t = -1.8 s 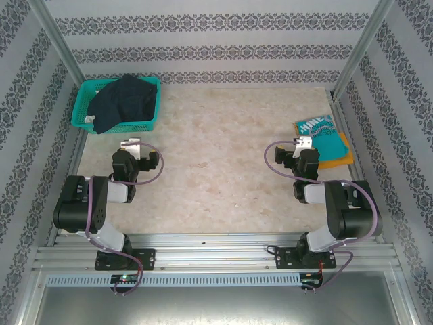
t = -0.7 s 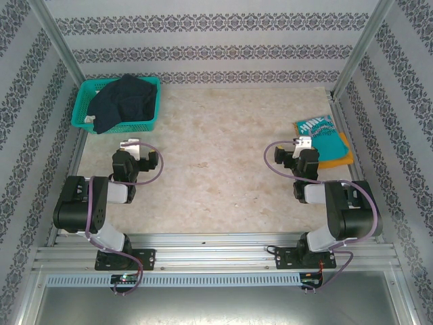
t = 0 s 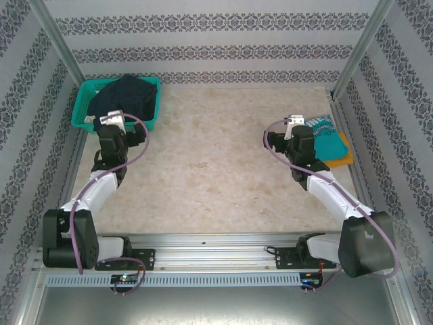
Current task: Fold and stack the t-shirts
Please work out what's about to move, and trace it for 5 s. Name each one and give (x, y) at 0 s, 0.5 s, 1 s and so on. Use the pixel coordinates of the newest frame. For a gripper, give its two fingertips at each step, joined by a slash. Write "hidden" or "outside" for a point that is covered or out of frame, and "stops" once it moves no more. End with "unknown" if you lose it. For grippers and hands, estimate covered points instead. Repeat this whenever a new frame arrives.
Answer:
dark navy t-shirt: (122, 102) (122, 102) (122, 102) (120, 85) (118, 68) (120, 91) (119, 109) (119, 112) (118, 112) (116, 102) (119, 90)
red t-shirt: hidden hidden hidden hidden (136, 108) hidden hidden hidden hidden hidden (113, 112)
robot's left gripper: (112, 127)/(137, 123) (91, 112)/(113, 101) (100, 113)/(109, 108) (95, 78)/(96, 77) (94, 30)/(95, 29) (93, 41)/(94, 40) (82, 85)/(104, 70) (109, 120)/(129, 108) (120, 118)/(121, 117) (108, 92)/(108, 92) (100, 29)/(100, 29)
robot's right gripper: (269, 132)/(293, 132) (229, 128)/(254, 124) (212, 133)/(235, 125) (209, 132)/(233, 124) (207, 132)/(230, 125) (203, 137)/(226, 130) (208, 143)/(230, 136) stops

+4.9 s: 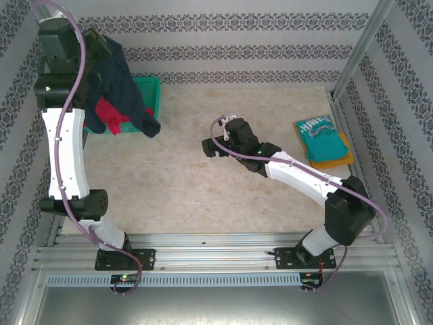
dark navy t-shirt: (114, 86) (143, 104) (172, 121) (201, 139) (200, 142) (204, 148) (207, 148) (210, 146) (213, 112) (204, 105) (209, 109)
robot's left gripper: (96, 38)/(96, 38) (169, 61)/(172, 60) (152, 147)/(169, 132) (150, 156)/(166, 141) (152, 151)/(166, 138) (158, 155)/(172, 140) (162, 160)/(172, 149) (170, 141)/(170, 141) (154, 49)/(154, 48) (132, 27)/(132, 26) (104, 15)/(104, 15)
robot's right gripper: (207, 142)/(230, 136) (210, 139)/(233, 135) (224, 139)/(248, 140) (214, 162)/(229, 162) (221, 156)/(222, 156) (227, 142)/(227, 142) (233, 148)/(233, 148) (238, 141)/(238, 141) (258, 99)/(258, 99) (261, 80)/(261, 80) (243, 34)/(243, 35)

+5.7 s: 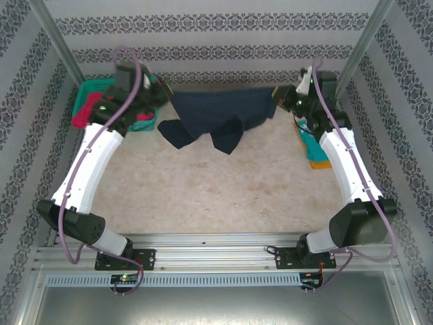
dark navy t-shirt: (216, 116) (239, 137) (238, 139) (237, 139) (237, 139) (241, 141) (243, 145) stops
robot's left gripper: (167, 91)/(168, 90) (233, 152)/(233, 152) (220, 145)/(242, 136) (161, 137)/(179, 126) (164, 131)/(181, 121) (168, 143)/(186, 135) (167, 152)/(180, 144) (167, 154)/(176, 147) (171, 155)/(179, 149) (171, 155)/(182, 147) (182, 156)/(183, 155)
robot's right gripper: (274, 92)/(275, 92) (293, 138)/(295, 141) (288, 129)/(303, 140) (233, 178)/(251, 182) (234, 182)/(234, 182) (283, 191)/(283, 192) (299, 199)/(299, 199) (296, 200)/(296, 201) (296, 200)/(296, 200) (296, 196)/(297, 197) (292, 190)/(303, 200)

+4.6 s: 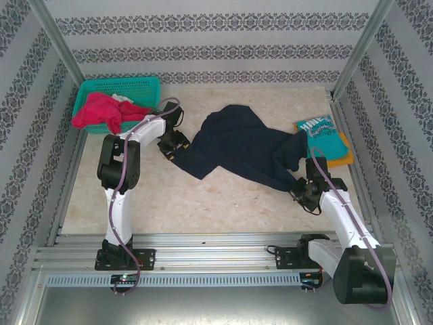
dark navy t-shirt: (243, 146) (243, 147) (244, 148) (244, 148) (241, 145) (232, 151) (230, 142) (237, 110) (244, 78) (238, 89) (222, 129)
robot's left gripper: (173, 157)/(183, 148) (183, 154)/(183, 154) (176, 152)/(176, 152) (175, 152)/(175, 152) (172, 153)/(172, 152) (151, 132)/(151, 132) (128, 128)/(128, 127) (146, 113)/(146, 112) (145, 52)/(145, 52) (114, 29)/(114, 29) (142, 156)/(142, 156)
robot's right gripper: (296, 196)/(297, 197) (295, 186)/(309, 201) (295, 193)/(302, 212) (300, 194)/(299, 209) (305, 188)/(305, 188) (319, 148)/(319, 148) (331, 124)/(332, 124) (306, 101)/(306, 101) (315, 16)/(315, 17) (331, 27)/(331, 27) (291, 153)/(291, 153)

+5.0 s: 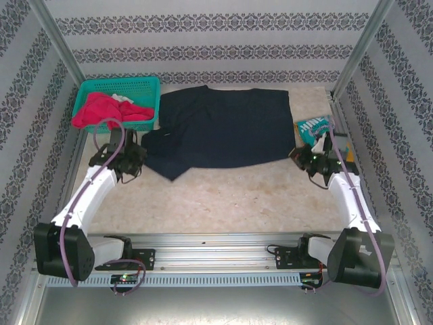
dark navy t-shirt: (222, 129) (223, 134) (223, 139) (224, 144) (223, 154) (223, 153) (225, 152) stops
robot's left gripper: (142, 157)/(142, 157) (143, 189)/(143, 189) (145, 161)/(145, 160) (146, 195)/(146, 195) (135, 191)/(151, 171) (160, 170)/(178, 158) (172, 170)/(190, 158) (159, 187)/(175, 170) (150, 215)/(156, 203) (159, 211)/(161, 203) (161, 210)/(161, 210)
robot's right gripper: (291, 154)/(291, 154) (288, 184)/(288, 184) (299, 157)/(299, 157) (303, 192)/(303, 192) (299, 172)/(315, 188) (273, 162)/(288, 174) (279, 150)/(293, 163) (283, 150)/(298, 163) (282, 161)/(297, 175) (282, 161)/(297, 174) (286, 163)/(300, 177)

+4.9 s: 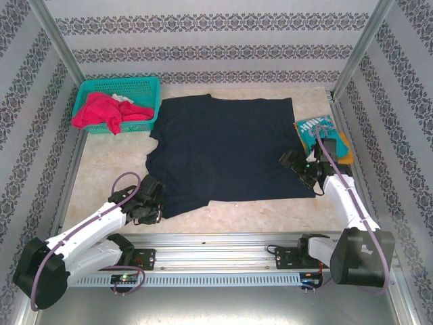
robot's left gripper: (160, 212)/(161, 208) (160, 211)/(160, 211) (159, 211)/(159, 211) (159, 211)/(159, 211) (159, 208)/(159, 208) (160, 207)/(160, 207) (153, 202)/(153, 201) (149, 202)/(149, 202) (144, 183)/(144, 183) (147, 162)/(147, 162) (145, 157)/(145, 157)
robot's right gripper: (284, 162)/(299, 176) (302, 177)/(312, 193) (307, 188)/(313, 199) (308, 192)/(312, 198) (311, 195)/(314, 200) (311, 198)/(311, 199) (313, 203)/(313, 203) (319, 201)/(319, 201) (328, 198)/(328, 198) (322, 184)/(322, 184) (314, 172)/(314, 172)

